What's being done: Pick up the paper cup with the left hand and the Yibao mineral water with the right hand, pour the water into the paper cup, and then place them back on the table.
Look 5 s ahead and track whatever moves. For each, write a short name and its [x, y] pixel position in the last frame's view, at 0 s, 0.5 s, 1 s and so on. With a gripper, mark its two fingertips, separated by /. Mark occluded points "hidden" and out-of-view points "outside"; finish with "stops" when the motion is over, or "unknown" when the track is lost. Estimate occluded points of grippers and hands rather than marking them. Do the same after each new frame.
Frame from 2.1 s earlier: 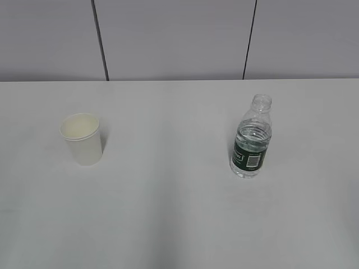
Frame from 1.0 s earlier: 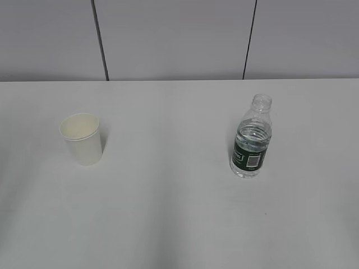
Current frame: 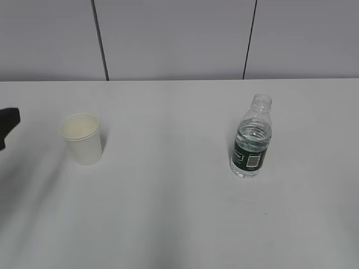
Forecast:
white paper cup: [82, 139] [82, 139] [82, 139] [82, 139] [82, 139] [82, 139] [82, 139] [81, 139] [80, 138] [81, 134] [84, 131]
robot's left gripper: outside/[11, 116] [6, 135]/[36, 142] [46, 151]/[70, 161] [48, 153]/[77, 162] [64, 156]/[92, 165] [73, 146]/[100, 155] [75, 149]/[102, 157] [78, 139]/[104, 147] [82, 138]/[101, 145] [83, 133]/[102, 140] [86, 128]/[103, 135]

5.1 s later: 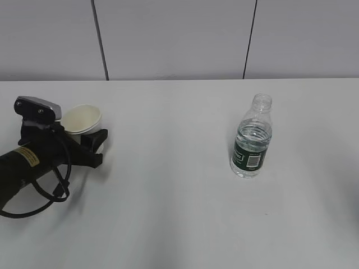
white paper cup: [84, 131] [95, 126] [105, 122] [105, 122] [104, 122] [104, 122] [104, 123] [104, 124] [104, 125] stops
robot's left gripper: [87, 126]/[104, 133] [103, 111]/[118, 120] [113, 118]/[126, 129] [112, 118]/[126, 129] [112, 118]/[126, 129] [112, 118]/[126, 129] [112, 118]/[126, 129] [111, 121]/[125, 131] stops
robot's right gripper: outside outside outside [340, 128]/outside [290, 156]/[322, 141] [263, 155]/[290, 141] [250, 156]/[274, 142] [242, 152]/[264, 137] [235, 151]/[256, 137] [235, 151]/[254, 138] [237, 150]/[252, 139]

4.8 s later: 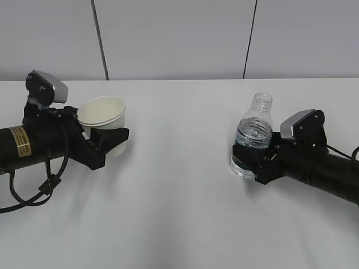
white paper cup: [104, 126] [105, 128] [114, 134] [127, 137] [133, 138] [136, 141] [139, 145] [141, 148] [142, 151] stops
clear water bottle with green label: [252, 138] [252, 138] [214, 111] [180, 87] [169, 86] [168, 89] [168, 91] [169, 91] [169, 88] [170, 86] [170, 85]
robot's left gripper: [111, 122]/[125, 133] [112, 123]/[125, 135] [120, 127]/[133, 140] [134, 132]/[146, 146] [142, 133]/[154, 147] [141, 135]/[154, 149] [149, 139]/[162, 153] [148, 142]/[161, 158] [149, 144]/[161, 160] stops
robot's right gripper: [236, 150]/[252, 139] [236, 150]/[251, 139] [200, 122]/[214, 108] [163, 100]/[177, 83] [160, 105]/[171, 85] [162, 107]/[170, 83] [163, 106]/[170, 80] [167, 102]/[171, 76] [168, 96]/[170, 70] [169, 91]/[170, 65] [169, 89]/[169, 64]

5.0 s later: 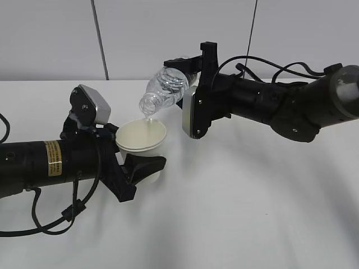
white paper cup: [142, 152] [143, 154] [143, 154] [143, 154] [143, 154] [143, 154] [143, 155] [143, 155] [143, 155] [141, 152] [128, 140]
clear water bottle with green label: [170, 85] [171, 85] [171, 85] [170, 85] [170, 85] [170, 85] [169, 84] [169, 84] [169, 84] [169, 78] [181, 69]
robot's left gripper: [148, 145]/[161, 161] [150, 147]/[162, 163] [150, 147]/[162, 164] [150, 147]/[162, 164] [150, 147]/[162, 164] [150, 148]/[162, 164] [150, 148]/[162, 165] [150, 148]/[162, 165] [150, 148]/[162, 165] [148, 145]/[161, 160] [143, 139]/[156, 152]
robot's right gripper: [169, 89]/[169, 64] [170, 88]/[169, 63] [170, 87]/[169, 63] [170, 87]/[169, 62] [170, 87]/[169, 62] [170, 86]/[169, 62] [170, 86]/[169, 61] [170, 86]/[169, 61] [170, 86]/[169, 61] [167, 84]/[169, 57] [163, 80]/[175, 56]

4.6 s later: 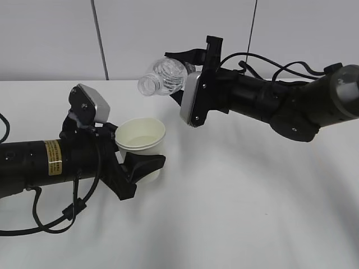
white paper cup: [141, 150] [123, 137] [105, 123] [96, 122] [91, 125] [90, 127] [90, 128] stops
clear water bottle with green label: [169, 75] [186, 67] [202, 59] [237, 67] [277, 81] [283, 83] [278, 82] [273, 81] [258, 92] [241, 105] [237, 111]
robot's left gripper: [148, 144]/[160, 159] [139, 134]/[153, 146] [113, 119]/[130, 128] [92, 114]/[109, 122] [92, 120]/[108, 126] [92, 128]/[110, 134] [88, 131]/[110, 139] [78, 141]/[101, 148] [48, 119]/[76, 126] [13, 84]/[46, 92] [12, 86]/[46, 94]
robot's right gripper: [165, 83]/[170, 56] [164, 76]/[178, 55] [181, 69]/[199, 56] [223, 78]/[244, 71] [266, 92]/[289, 87] [265, 93]/[288, 88] [260, 96]/[282, 90] [255, 92]/[277, 86] [241, 106]/[259, 98] [225, 117]/[241, 109] [220, 119]/[239, 109]

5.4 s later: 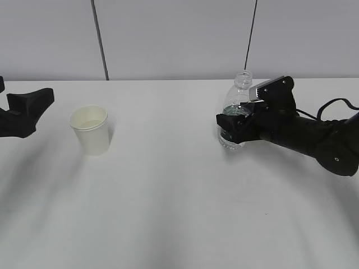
robot's left gripper: [12, 86]/[46, 94] [12, 86]/[46, 94] [14, 87]/[47, 95] [27, 111]/[60, 120] outside/[24, 186] outside outside outside outside outside outside
robot's right gripper: [220, 120]/[240, 110] [224, 134]/[244, 123] [236, 144]/[257, 135] [285, 137]/[311, 124] [301, 183]/[328, 168] outside outside outside outside outside outside

